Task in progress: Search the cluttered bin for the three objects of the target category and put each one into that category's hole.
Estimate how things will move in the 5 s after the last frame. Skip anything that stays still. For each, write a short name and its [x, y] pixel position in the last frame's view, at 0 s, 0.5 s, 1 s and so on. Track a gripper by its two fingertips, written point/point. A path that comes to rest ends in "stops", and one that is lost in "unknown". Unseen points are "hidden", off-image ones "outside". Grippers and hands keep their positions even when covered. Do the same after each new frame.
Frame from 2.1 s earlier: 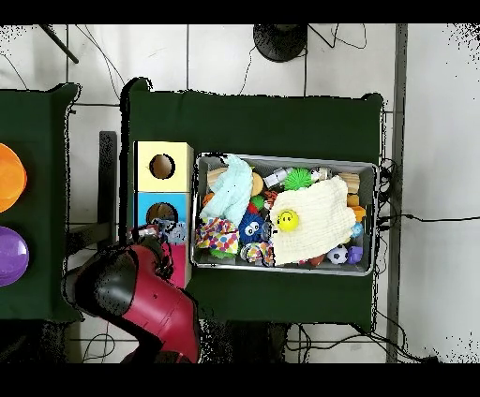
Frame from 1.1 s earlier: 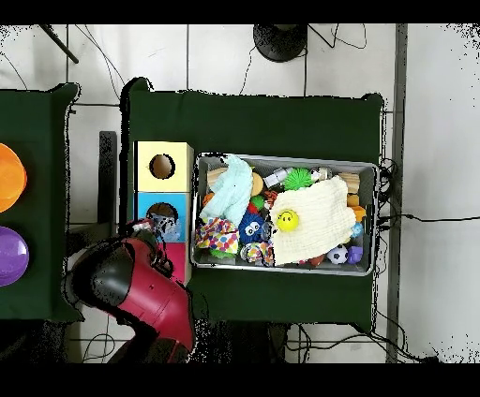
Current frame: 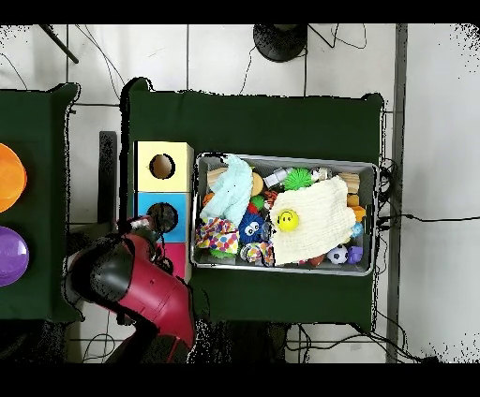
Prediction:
gripper: [158, 217]/[163, 232] [190, 212]/[197, 228] [242, 203]/[248, 219] [278, 202]/[284, 218] [281, 203]/[288, 218] [283, 206]/[290, 219] [290, 208]/[298, 221] [300, 204]/[309, 216] [307, 196]/[317, 208] [309, 198]/[319, 208] [311, 198]/[322, 208]

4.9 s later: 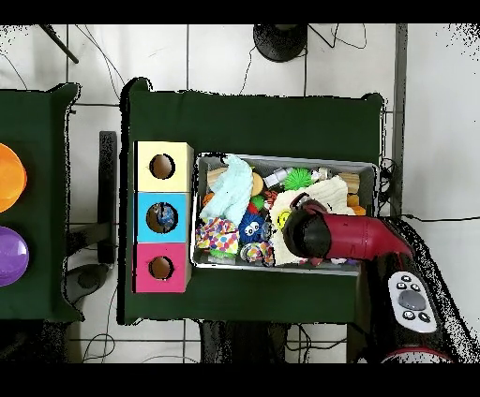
cream cloth: [311, 221] [311, 221] [311, 221] [310, 219] [308, 218] [298, 214] [283, 210] [267, 206] [253, 208] [249, 207] [249, 205]
yellow smiley ball: [287, 220] [287, 220] [287, 220] [287, 220] [286, 219] [279, 215] hidden hidden hidden hidden hidden
light blue cloth: [229, 193] [229, 193] [229, 193] [229, 193] [229, 193] [229, 193] [228, 192] [222, 190] [213, 190] [209, 190] [209, 191]
gripper: [310, 198]/[321, 208] [313, 198]/[324, 206] [311, 196]/[322, 204] [316, 202]/[316, 202] [314, 201]/[314, 201] [299, 189]/[299, 189] [275, 186]/[275, 186] [250, 192]/[250, 192] [233, 201]/[233, 201] [229, 200]/[239, 210] [235, 200]/[246, 211]

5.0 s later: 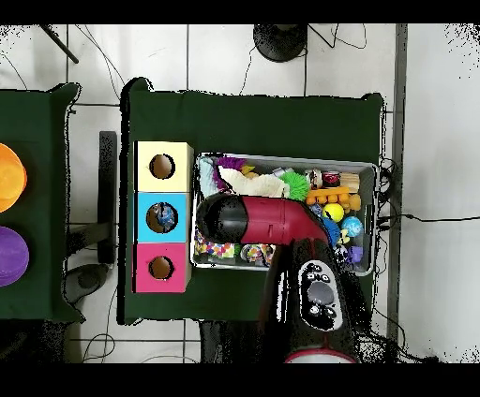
gripper: [236, 200]/[247, 211] [269, 196]/[280, 208] [311, 198]/[321, 212] [307, 211]/[317, 223] [294, 221]/[304, 232] [295, 216]/[305, 227] [300, 212]/[310, 222] [305, 209]/[315, 220] [312, 205]/[322, 215] [323, 202]/[333, 212] [326, 199]/[337, 208]

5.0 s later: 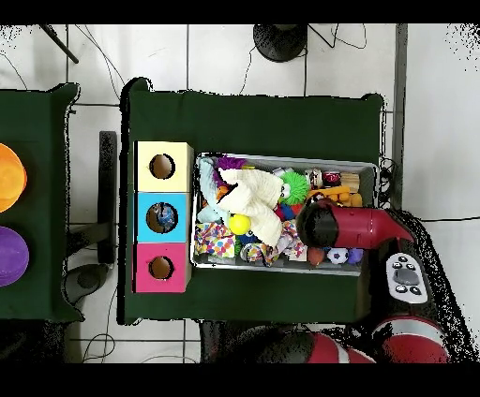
gripper: [326, 199]/[336, 208] [323, 200]/[333, 210] [314, 215]/[326, 223] [311, 208]/[322, 216] [304, 191]/[316, 198] [295, 187]/[307, 193] [302, 178]/[315, 184] [305, 169]/[319, 175] [315, 170]/[330, 176] [320, 175]/[335, 181] [315, 194]/[328, 201]

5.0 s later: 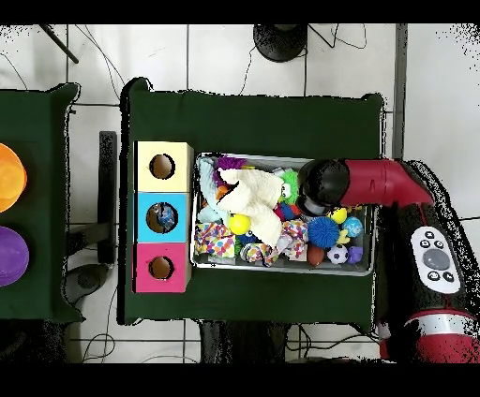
gripper: [315, 194]/[329, 200] [308, 207]/[321, 213] [316, 208]/[329, 213] [322, 214]/[335, 219] [327, 219]/[341, 225] [323, 218]/[335, 224] [322, 218]/[334, 225] [321, 218]/[333, 225] [317, 215]/[328, 223] [305, 203]/[316, 211] [293, 199]/[305, 207]

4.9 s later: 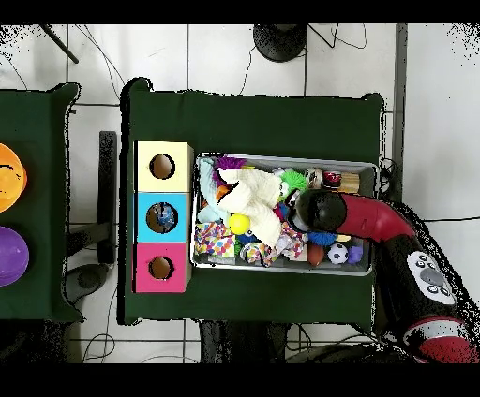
orange toy block: [328, 196] hidden hidden hidden hidden [328, 196] [329, 195] [329, 194] [328, 191] [326, 187] [324, 187]
gripper: [294, 200]/[306, 208] [293, 196]/[306, 202] [299, 194]/[313, 200] [312, 192]/[326, 198] [312, 209]/[325, 215] [309, 216]/[321, 223] [310, 214]/[323, 220] [312, 213]/[324, 218] [320, 207]/[332, 212] [327, 201]/[335, 204] [333, 204]/[333, 204]

